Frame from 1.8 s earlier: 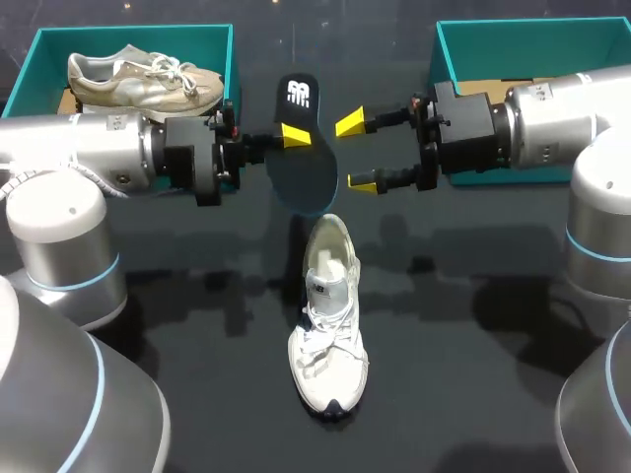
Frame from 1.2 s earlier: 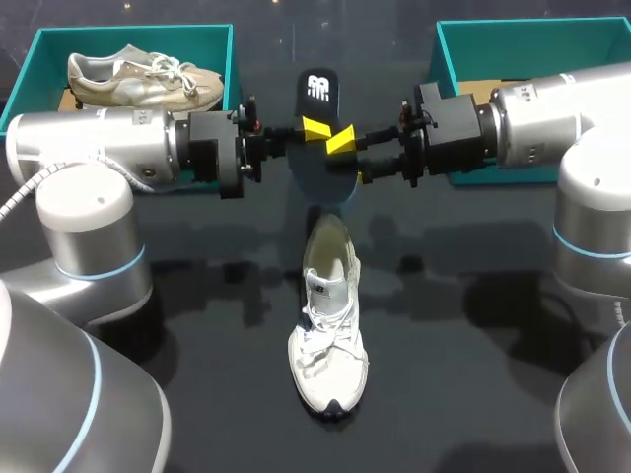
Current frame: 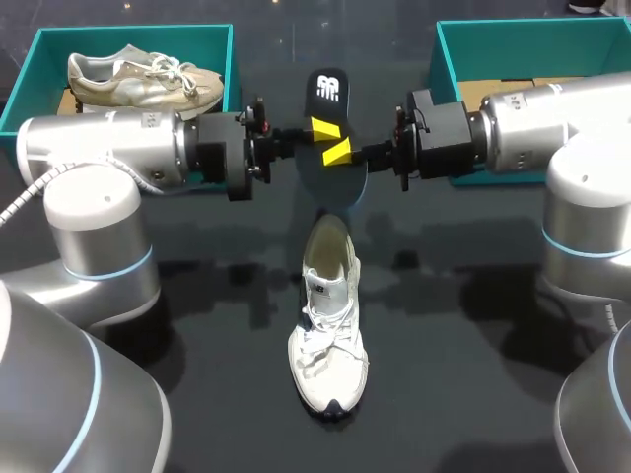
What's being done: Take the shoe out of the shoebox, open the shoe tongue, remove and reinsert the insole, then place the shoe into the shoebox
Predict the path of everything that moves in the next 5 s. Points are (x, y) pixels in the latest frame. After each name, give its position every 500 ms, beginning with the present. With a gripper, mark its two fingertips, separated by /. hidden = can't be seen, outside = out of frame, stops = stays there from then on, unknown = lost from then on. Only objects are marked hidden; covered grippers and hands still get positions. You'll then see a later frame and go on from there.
black insole with white logo: (330, 142) (342, 137) (347, 134) (352, 131) (354, 131) (350, 142) (346, 150) (341, 158) (340, 159) (339, 161) (336, 162)
robot's left gripper: (339, 137)/(339, 139) (314, 138)/(309, 173) (308, 135)/(298, 186) (283, 130)/(271, 188) (278, 138)/(264, 195) (264, 161)/(253, 213) (271, 194)/(261, 242) (276, 206)/(264, 253) (280, 223)/(268, 268) (287, 229)/(276, 273) (296, 234)/(283, 278)
robot's right gripper: (323, 161)/(323, 164) (335, 158)/(336, 160) (340, 158)/(340, 160) (346, 155)/(347, 157) (348, 154)/(348, 156) (346, 170)/(346, 171) (343, 183)/(343, 184) (335, 190)/(336, 190) (333, 196)/(333, 196) (331, 197)/(331, 197) (325, 201)/(325, 201)

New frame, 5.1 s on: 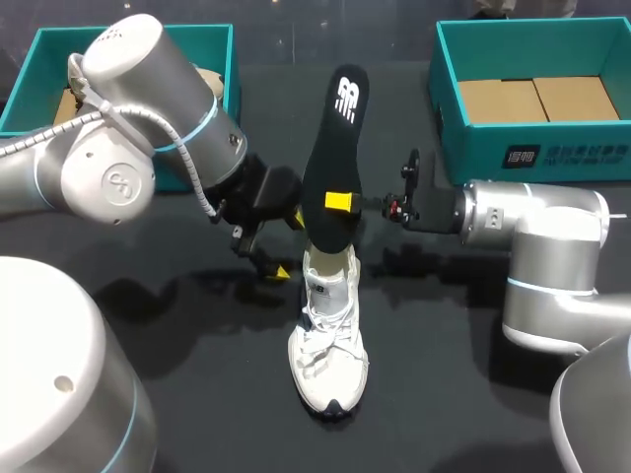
black insole with white logo: (335, 163) (333, 162) (338, 164) (337, 166) (333, 170) (332, 179) (330, 187) (331, 207) (330, 219) stops
robot's right gripper: (325, 201)/(325, 200) (322, 199)/(322, 199) (326, 203)/(326, 202) (325, 205)/(325, 204) (323, 210)/(322, 209) (324, 218)/(324, 217) (320, 228)/(319, 227) (322, 247)/(322, 246) (320, 259)/(320, 258) (316, 254)/(317, 253) (315, 248)/(315, 244)

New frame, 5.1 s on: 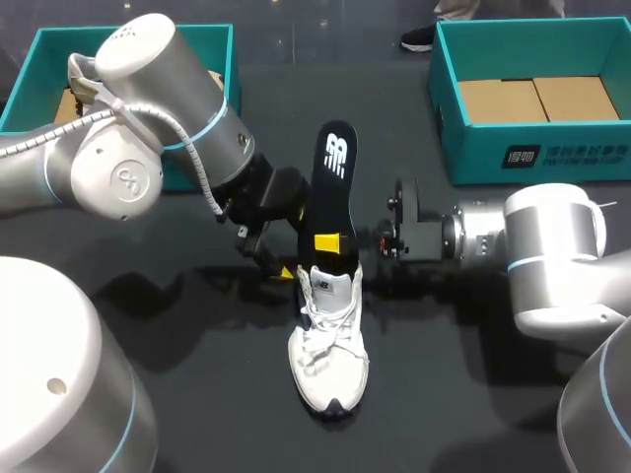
black insole with white logo: (329, 216) (331, 225) (332, 234) (330, 245) (330, 245) (331, 262) (331, 271) (330, 275) (331, 286) (330, 299) (329, 303)
robot's right gripper: (314, 243)/(315, 239) (315, 225)/(316, 224) (318, 251)/(318, 251) (314, 256)/(315, 255) (310, 233)/(311, 231) (312, 237)/(313, 237) (309, 257)/(309, 257) (305, 236)/(308, 233) (320, 234)/(321, 233) (315, 252)/(315, 252) (322, 233)/(325, 231)

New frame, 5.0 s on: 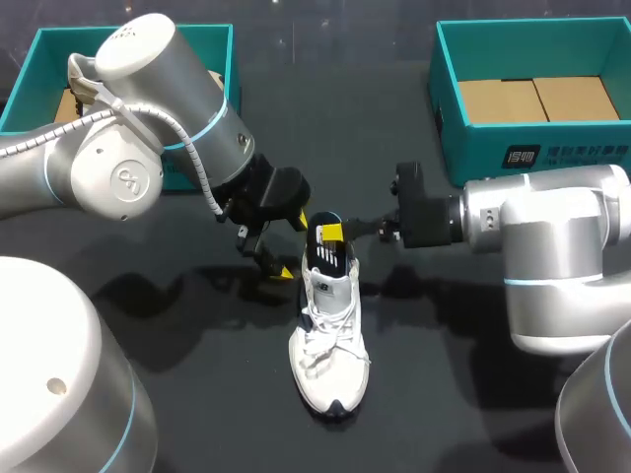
black insole with white logo: (329, 303) (329, 311) stops
robot's left gripper: (301, 234)/(288, 277) (301, 234)/(288, 277) (301, 234)/(288, 277) (301, 234)/(288, 277) (301, 234)/(288, 277) (291, 231)/(276, 273) (263, 215)/(242, 256) (233, 189)/(205, 227) (221, 176)/(190, 213) (204, 151)/(166, 184) (201, 142)/(160, 172)
robot's right gripper: (322, 234)/(325, 232) (325, 248)/(325, 248) (322, 248)/(328, 246) (325, 238)/(326, 237) (327, 250)/(330, 249) (344, 241)/(351, 240) (379, 225)/(389, 227) (400, 209)/(406, 211) (403, 201)/(403, 201) (379, 209)/(379, 209) (359, 213)/(359, 213)

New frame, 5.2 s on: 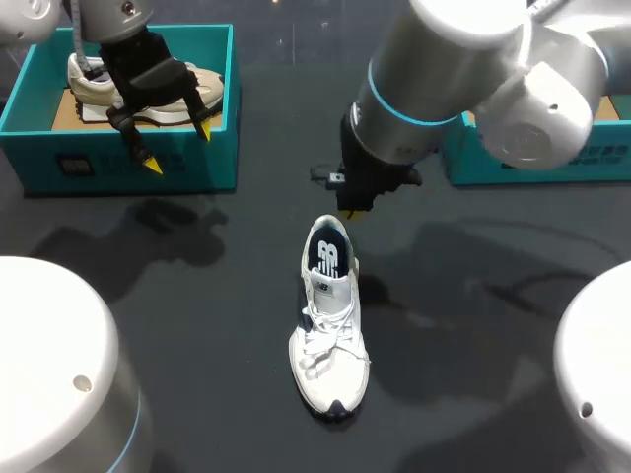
robot's right gripper: (344, 215)/(344, 215) (323, 224)/(323, 224) (327, 243)/(327, 243) (329, 260)/(329, 260) (334, 260)/(334, 260) (343, 278)/(343, 278) (338, 259)/(338, 259) (342, 269)/(342, 269) (332, 259)/(332, 259) (334, 263)/(334, 263) (329, 269)/(329, 269)

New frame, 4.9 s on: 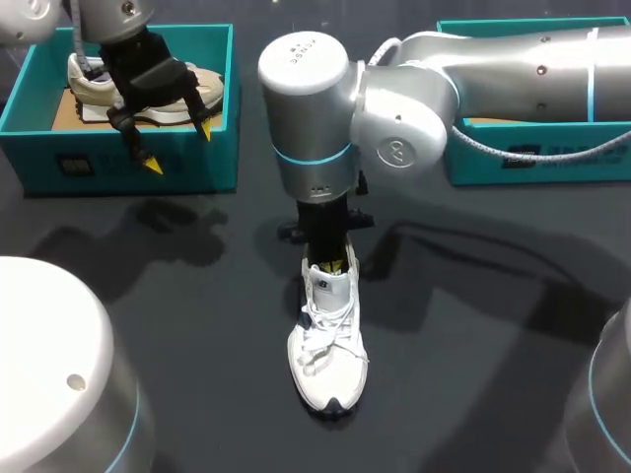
robot's right gripper: (330, 270)/(330, 270) (327, 257)/(327, 257) (332, 267)/(334, 267) (321, 275)/(334, 273) (317, 280)/(333, 279) (316, 284)/(340, 283) (311, 287)/(344, 285) (308, 290)/(348, 289) (299, 296)/(350, 296) (297, 302)/(353, 303) (300, 313)/(357, 314)

